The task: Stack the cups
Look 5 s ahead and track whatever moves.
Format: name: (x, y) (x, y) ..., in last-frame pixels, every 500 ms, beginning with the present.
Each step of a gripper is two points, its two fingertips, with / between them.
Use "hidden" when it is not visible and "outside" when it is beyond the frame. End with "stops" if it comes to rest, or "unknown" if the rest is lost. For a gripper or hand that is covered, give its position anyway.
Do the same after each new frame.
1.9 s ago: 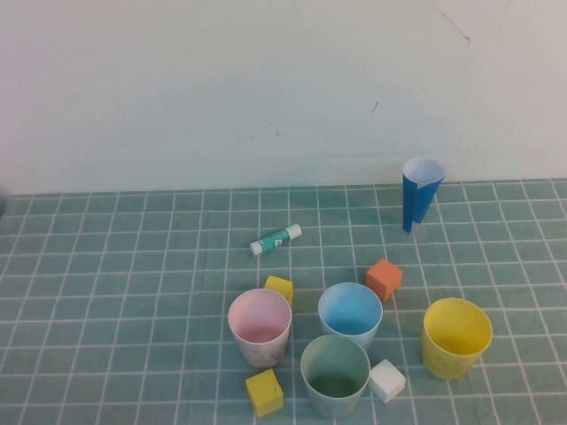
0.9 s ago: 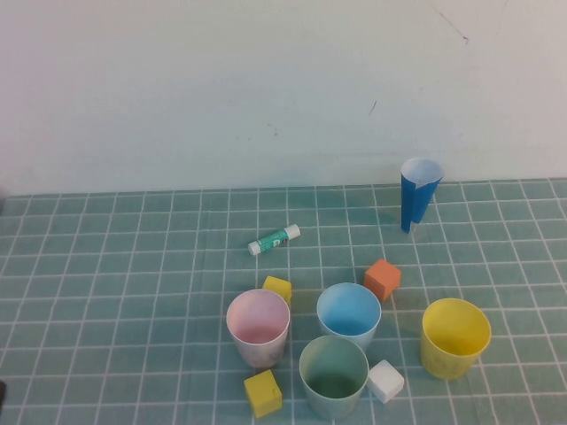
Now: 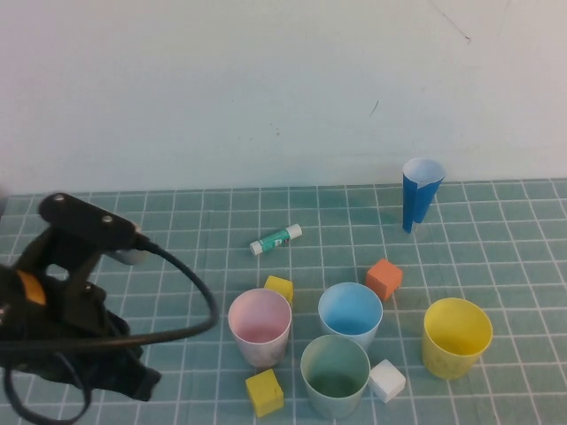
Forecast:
pink cup: (260, 328) (260, 328) (260, 328) (260, 328) (260, 328) (246, 305) (290, 324) (334, 343) (334, 351) (337, 366) (337, 366)
robot's left gripper: (128, 357)/(128, 357) (186, 335)/(199, 343) (219, 298)/(258, 317) (199, 294)/(238, 307) (213, 306)/(247, 317) (225, 294)/(226, 294) (245, 267)/(245, 267) (319, 324)/(320, 325) (318, 329)/(320, 331) (320, 271)/(331, 281) (284, 238)/(284, 239)

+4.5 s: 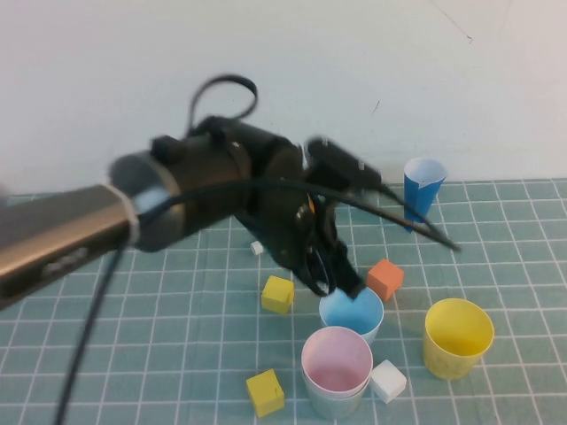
yellow cup: (456, 338) (456, 338) (456, 338) (456, 338) (456, 338) (459, 317) (463, 282) (420, 254) (394, 252) (373, 271) (346, 308)
robot's left gripper: (320, 271)/(331, 281) (284, 238)/(284, 239) (198, 349)/(198, 349) (188, 361)/(189, 361) (186, 367)/(186, 367) (182, 366)/(182, 366) (178, 374)/(178, 374) (172, 375)/(172, 375) (167, 379)/(167, 379) (166, 379)/(166, 379) (152, 397)/(152, 397)
robot's right gripper: outside outside (549, 327)/(549, 327) (468, 301)/(469, 301) (485, 304)/(512, 291) (461, 338)/(486, 327) (474, 297)/(475, 297) (454, 234)/(455, 233) (404, 229)/(405, 229) (382, 257)/(382, 256) (372, 273)/(386, 259)

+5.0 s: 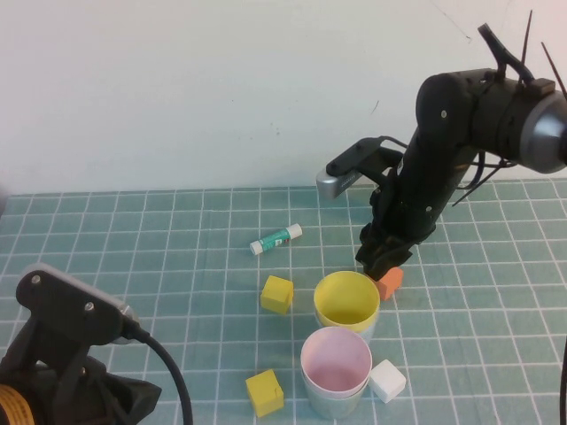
yellow cup: (346, 308) (350, 311) (382, 266) (397, 246) (351, 312) (343, 322) (337, 350) stops
light blue cup: (350, 319) (350, 319) (379, 276) (391, 260) (346, 328) (340, 335) (337, 359) stops
robot's left gripper: (152, 397)/(152, 397) (145, 407)/(145, 407) (144, 408)/(144, 408) (147, 403)/(148, 403) (147, 391)/(147, 392) (145, 390)/(146, 390) (147, 382)/(147, 382) (130, 376)/(130, 376) (124, 360)/(124, 360) stops
robot's right gripper: (372, 273)/(386, 259) (364, 296)/(384, 281) (369, 301)/(371, 299) (407, 218)/(408, 216) (357, 306)/(358, 304) (353, 311)/(358, 302) (329, 255)/(338, 240) (440, 235)/(442, 230) outside outside outside

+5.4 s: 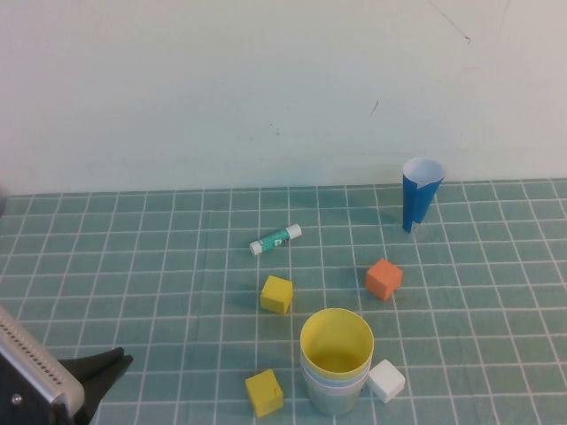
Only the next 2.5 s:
robot's left gripper: (124, 360)/(124, 360) (124, 360)/(124, 360) (124, 360)/(124, 360) (124, 360)/(124, 360) (68, 416)/(68, 417) outside

